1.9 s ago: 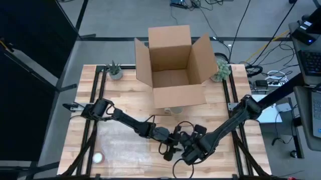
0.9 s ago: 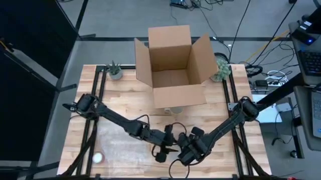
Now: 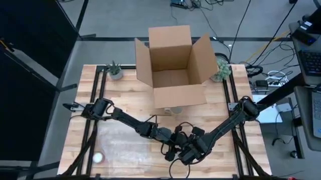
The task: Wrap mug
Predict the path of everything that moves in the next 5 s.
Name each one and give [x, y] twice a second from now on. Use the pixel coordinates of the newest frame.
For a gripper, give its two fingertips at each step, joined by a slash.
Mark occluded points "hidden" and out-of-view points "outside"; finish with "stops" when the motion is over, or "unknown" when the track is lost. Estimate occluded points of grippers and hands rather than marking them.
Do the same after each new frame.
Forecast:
right gripper: [183, 143]/[182, 145] [187, 141]/[186, 147] [192, 140]/[190, 148] [195, 140]/[193, 149] [192, 141]/[190, 148] [189, 141]/[188, 147] [189, 142]/[188, 147] [189, 143]/[188, 147] [188, 143]/[187, 147] [187, 142]/[186, 146] [191, 143]/[190, 147]

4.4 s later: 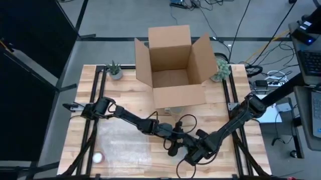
left gripper: [192, 139]/[190, 146] [192, 139]/[190, 146] [192, 139]/[190, 146] [180, 148]/[178, 155] [183, 146]/[181, 154] [188, 144]/[187, 151] [188, 145]/[187, 152] [188, 144]/[188, 152] stops
right gripper: [186, 142]/[185, 145] [192, 143]/[191, 148] [185, 143]/[184, 145] [185, 143]/[184, 145] [185, 143]/[184, 145] [185, 143]/[184, 146] [192, 144]/[190, 151] [199, 145]/[197, 158] [192, 147]/[191, 156] [190, 145]/[189, 155] [188, 142]/[186, 155]

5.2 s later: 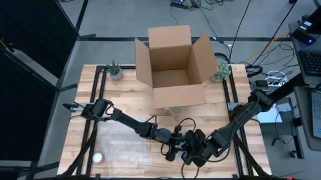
left gripper: [188, 141]/[188, 150] [187, 143]/[186, 151] [181, 144]/[179, 153] [176, 148]/[174, 155] [183, 151]/[181, 158] [183, 148]/[181, 155] [184, 146]/[182, 153] [186, 144]/[185, 151] [187, 142]/[187, 150] stops
right gripper: [186, 141]/[183, 154] [185, 142]/[182, 153] [185, 143]/[182, 152] [185, 143]/[183, 152] [186, 143]/[184, 152] [186, 143]/[184, 152] [186, 143]/[184, 152] [186, 143]/[184, 152] [193, 143]/[191, 154] [204, 142]/[202, 154] [203, 142]/[201, 150]

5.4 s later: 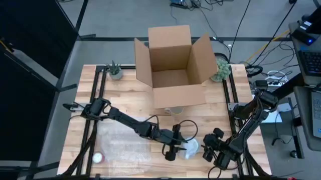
right gripper: [203, 142]/[201, 146] [200, 147]/[199, 148] [200, 147]/[199, 149] [196, 148]/[195, 150] [196, 147]/[195, 152] [197, 146]/[195, 154] [199, 147]/[197, 157] [203, 150]/[202, 162] [199, 151]/[198, 161] [195, 150]/[194, 159] [193, 150]/[192, 158]

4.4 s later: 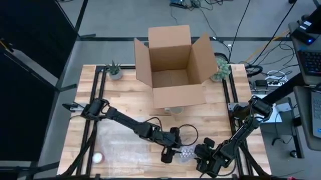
left gripper: [184, 145]/[182, 152] [185, 143]/[182, 151] [187, 145]/[185, 153] [190, 144]/[188, 151] [193, 142]/[191, 150] [176, 137]/[175, 145] [180, 143]/[178, 150] [186, 147]/[184, 155] stops
right gripper: [196, 150]/[194, 159] [195, 150]/[194, 159] [188, 147]/[187, 152] [192, 145]/[191, 154] [197, 144]/[195, 156] [199, 151]/[197, 159] [195, 148]/[193, 158] [191, 144]/[189, 153] [187, 141]/[186, 147] [185, 144]/[184, 148] [187, 144]/[186, 148]

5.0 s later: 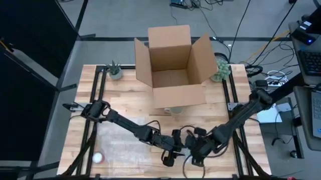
bubble-wrapped red mug: [189, 151] [190, 151] [189, 151] [189, 151] [180, 143] [169, 100] [168, 55] [164, 66] [160, 77] stops
left gripper: [187, 147]/[185, 155] [187, 147]/[185, 155] [187, 147]/[185, 155] [181, 147]/[179, 155] [158, 134]/[157, 143] [139, 110]/[138, 119] [131, 102]/[131, 111] [134, 104]/[134, 113] [136, 105]/[136, 114] [135, 105]/[135, 114] [131, 110]/[131, 118]
right gripper: [187, 144]/[186, 148] [191, 148]/[191, 158] [187, 147]/[186, 156] [186, 147]/[185, 156] [184, 141]/[183, 150] [174, 102]/[174, 111] [169, 56]/[167, 63] [164, 64]/[163, 72] [160, 71]/[159, 80] [160, 59]/[156, 72] [174, 86]/[173, 99]

